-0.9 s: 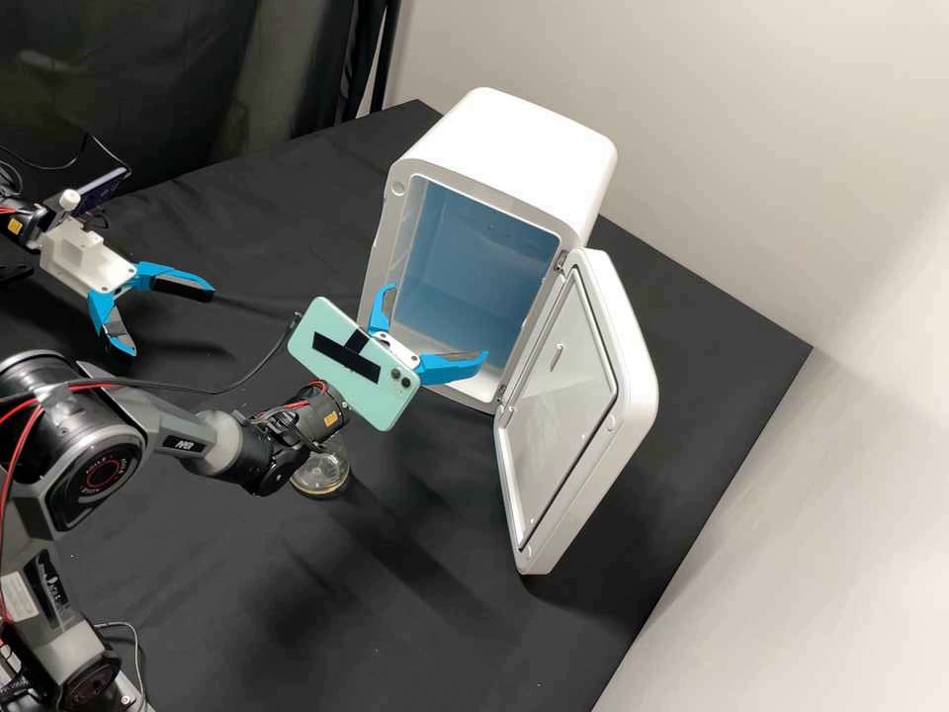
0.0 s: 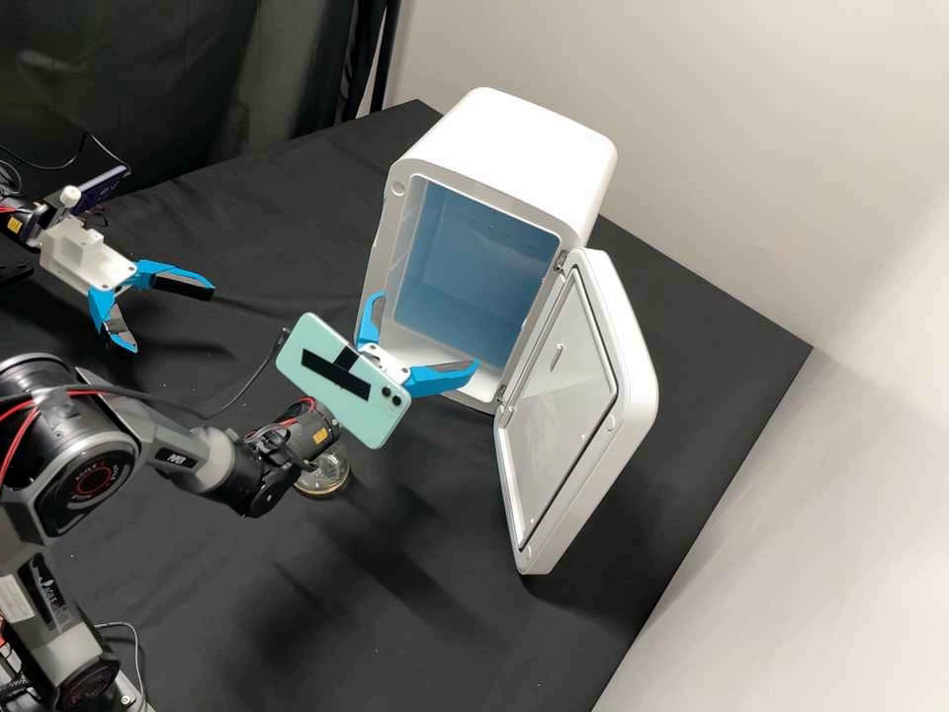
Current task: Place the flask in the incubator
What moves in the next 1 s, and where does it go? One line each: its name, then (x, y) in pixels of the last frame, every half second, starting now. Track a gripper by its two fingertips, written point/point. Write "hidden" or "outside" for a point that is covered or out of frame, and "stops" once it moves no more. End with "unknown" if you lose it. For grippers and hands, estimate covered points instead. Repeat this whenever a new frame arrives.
right gripper: (381, 294)/(477, 362) (355, 325)/(454, 393) (311, 345)/(418, 403)

